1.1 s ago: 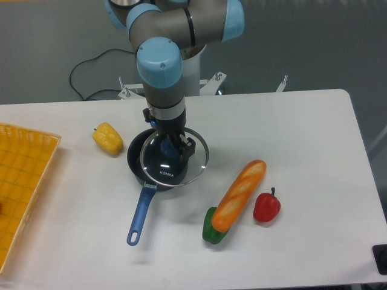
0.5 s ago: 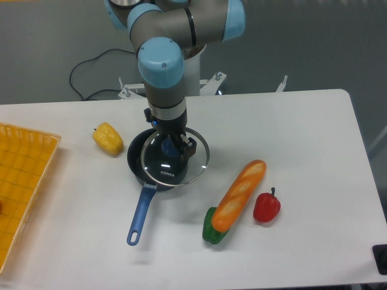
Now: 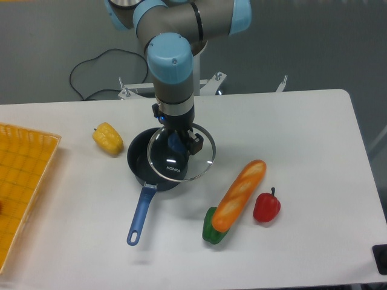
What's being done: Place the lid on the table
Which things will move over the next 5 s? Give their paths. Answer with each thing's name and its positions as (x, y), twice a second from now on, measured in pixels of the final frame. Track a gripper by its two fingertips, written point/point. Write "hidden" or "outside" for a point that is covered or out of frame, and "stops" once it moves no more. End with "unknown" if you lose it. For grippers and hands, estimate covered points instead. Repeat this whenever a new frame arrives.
glass lid with blue knob: (181, 152) (191, 149) (223, 143) (249, 136) (272, 132) (286, 135) (292, 140) (295, 146) (298, 150) stops
gripper: (188, 152)/(176, 139) (196, 150)/(184, 137) (228, 144)/(218, 131) (253, 138)/(243, 124) (280, 133)/(271, 119) (296, 137)/(288, 123) (299, 143)/(291, 129) (303, 150)/(295, 136) (304, 154)/(296, 139) stops

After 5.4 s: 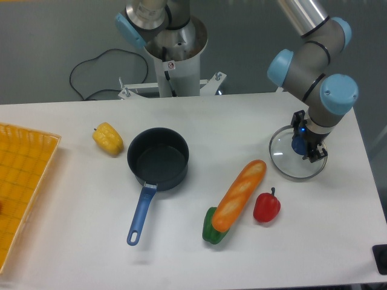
gripper: (305, 155)/(297, 140) (304, 156)/(296, 141) (304, 156)/(296, 141) (304, 156)/(296, 141) (303, 157)/(295, 141) (304, 158)/(295, 140) (304, 158)/(295, 140) (304, 159)/(294, 139) (308, 161)/(295, 135) (316, 165)/(301, 139) (300, 161)/(285, 133)

